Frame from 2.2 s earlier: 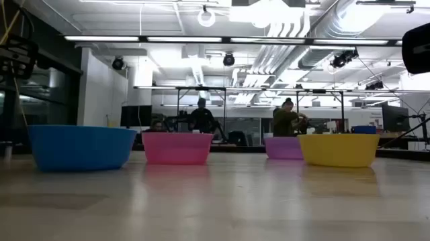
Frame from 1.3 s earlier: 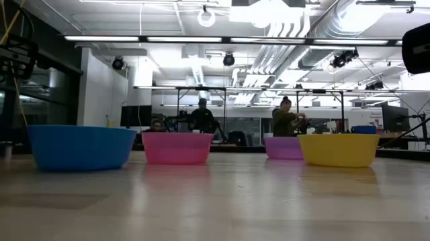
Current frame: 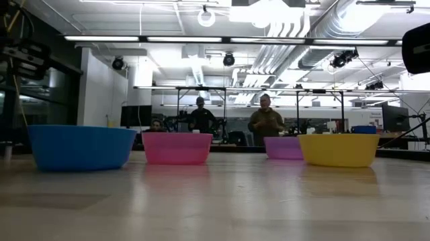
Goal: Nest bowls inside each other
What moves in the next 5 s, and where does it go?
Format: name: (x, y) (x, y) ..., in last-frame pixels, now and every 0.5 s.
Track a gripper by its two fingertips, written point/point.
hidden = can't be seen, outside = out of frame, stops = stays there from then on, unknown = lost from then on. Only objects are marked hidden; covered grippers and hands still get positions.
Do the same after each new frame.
robot's left gripper: outside (29, 54)/(19, 49) (49, 61)/(43, 57) (76, 77)/(72, 74) (100, 94)/(98, 92) (105, 106)/(104, 104) (75, 105)/(72, 102) (42, 100)/(35, 96) (40, 109)/(22, 101) (33, 127)/(12, 122) (39, 138)/(19, 136)

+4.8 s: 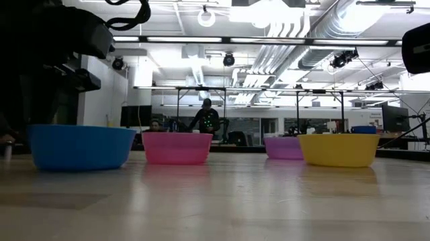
blue bowl: (82, 147) (81, 147) (69, 147) (67, 133) (71, 112) (75, 92) (80, 100) (86, 112) (92, 123) hidden hidden
robot's left gripper: (39, 134)/(19, 131) (37, 138)/(21, 136) (31, 136)/(30, 136) (35, 123)/(34, 123) (55, 94)/(55, 94) (67, 78)/(67, 78) (78, 86)/(78, 86) (90, 103)/(90, 103) (93, 116)/(93, 116) (94, 122)/(94, 122) (98, 123)/(97, 123)

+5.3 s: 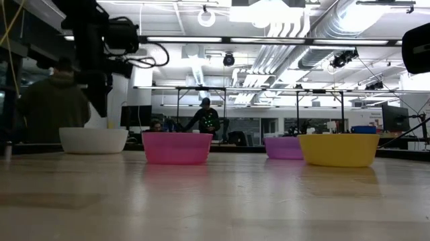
pink bowl: (177, 148) (177, 148) (177, 148) (178, 148) (178, 148) (179, 148) (179, 148) (178, 148) (176, 148) (168, 145) (146, 126)
robot's left gripper: (105, 115)/(105, 115) (127, 93)/(127, 92) (159, 104)/(158, 103) (169, 115)/(171, 115) (157, 118)/(161, 119) (157, 130)/(161, 132) (164, 138)/(168, 140) (163, 139)/(167, 140) (165, 139)/(165, 139) (165, 138)/(165, 138) (143, 109)/(143, 109)

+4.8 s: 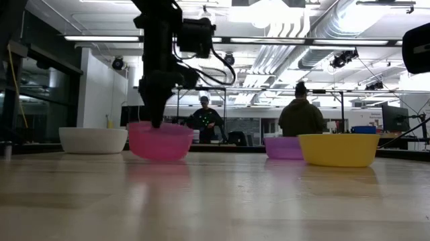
pink bowl: (161, 141) (124, 103) (110, 100) (105, 102) (101, 105) (96, 107) (93, 110) (97, 113) (97, 118) (101, 121) (95, 128)
robot's left gripper: (155, 125)/(155, 125) (122, 93)/(122, 93) (104, 90)/(104, 90) (90, 97)/(90, 97) (91, 99)/(91, 99) (78, 98)/(78, 98) (77, 98)/(77, 98) (79, 96)/(79, 96) (82, 109)/(82, 109) stops

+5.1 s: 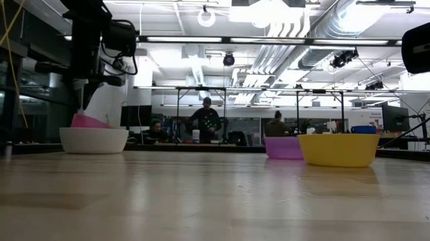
pink bowl: (93, 129) (93, 129) (93, 130) (94, 130) (96, 130) (100, 128) (102, 125) (93, 130) hidden hidden hidden
robot's left gripper: (80, 108)/(84, 109) (76, 111)/(81, 112) (76, 115)/(80, 116) (76, 115)/(80, 117) (77, 116)/(78, 116) (80, 114)/(80, 114) (81, 111)/(81, 111) (78, 111)/(83, 112) (80, 111)/(81, 111) (80, 127)/(81, 127) (78, 127)/(87, 128)

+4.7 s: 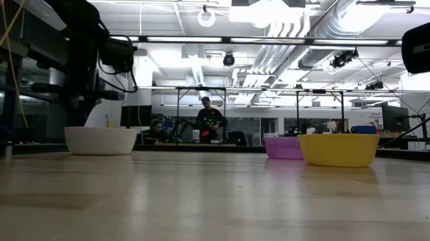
robot's left gripper: (78, 128)/(81, 129) (84, 122)/(95, 122) (93, 110)/(103, 108) (133, 95)/(140, 92) (153, 90)/(156, 88) (163, 82)/(164, 80) (163, 79)/(164, 74) (166, 60)/(163, 52) (167, 46)/(165, 35) (164, 49)/(162, 38) (145, 57)/(139, 51)
robot's right gripper: outside outside outside outside outside outside outside outside outside (398, 3)/(380, 18) outside/(341, 9)

